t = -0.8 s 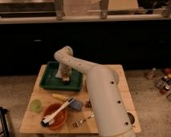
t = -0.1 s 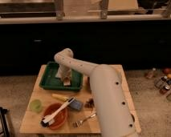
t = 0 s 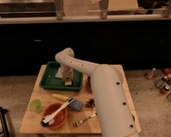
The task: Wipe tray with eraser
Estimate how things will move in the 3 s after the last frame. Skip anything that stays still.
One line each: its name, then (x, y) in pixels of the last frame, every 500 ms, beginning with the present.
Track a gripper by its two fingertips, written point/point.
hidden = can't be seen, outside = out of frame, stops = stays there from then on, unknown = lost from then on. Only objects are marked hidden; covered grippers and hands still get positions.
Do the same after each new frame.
white paper napkin: (63, 74) (63, 74) (63, 74) (63, 74) (65, 73) (67, 73) (68, 72)
robot's right gripper: (68, 82)/(66, 83) (70, 78)/(69, 78) (65, 78)/(64, 78) (64, 82)/(62, 82) (71, 83)/(69, 83) (71, 79)/(70, 79) (67, 79)/(65, 79)

